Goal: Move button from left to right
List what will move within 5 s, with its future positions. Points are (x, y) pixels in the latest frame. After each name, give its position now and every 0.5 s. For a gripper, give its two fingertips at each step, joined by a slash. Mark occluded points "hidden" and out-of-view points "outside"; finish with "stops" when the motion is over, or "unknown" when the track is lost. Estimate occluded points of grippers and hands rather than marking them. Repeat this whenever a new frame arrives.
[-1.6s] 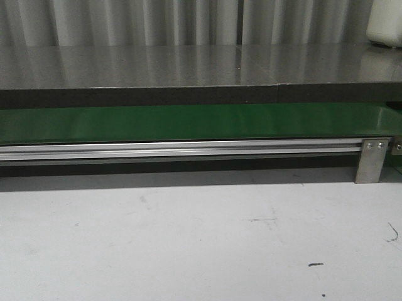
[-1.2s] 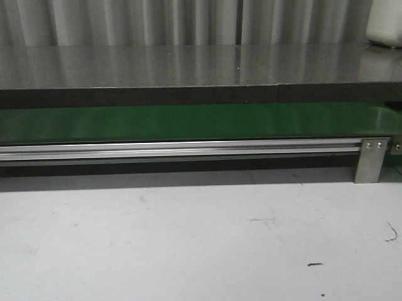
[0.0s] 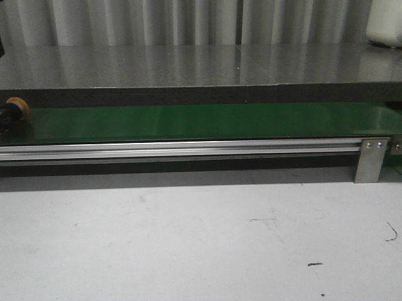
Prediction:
black push button with orange cap: (4, 116) (34, 117) (61, 117) (91, 116) (120, 116) (148, 115) (176, 114) (205, 113) (230, 113) (259, 112) (286, 111)

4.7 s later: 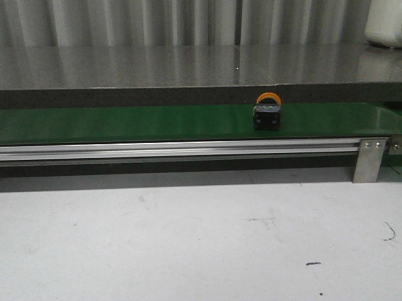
black push button with orange cap: (268, 112) (296, 111) (324, 110) (337, 109) hidden hidden hidden hidden hidden hidden hidden
right gripper: outside (365, 57)/(401, 63) (328, 85)/(377, 91) (319, 107)/(354, 107) (372, 90)/(381, 88) outside outside outside outside outside outside

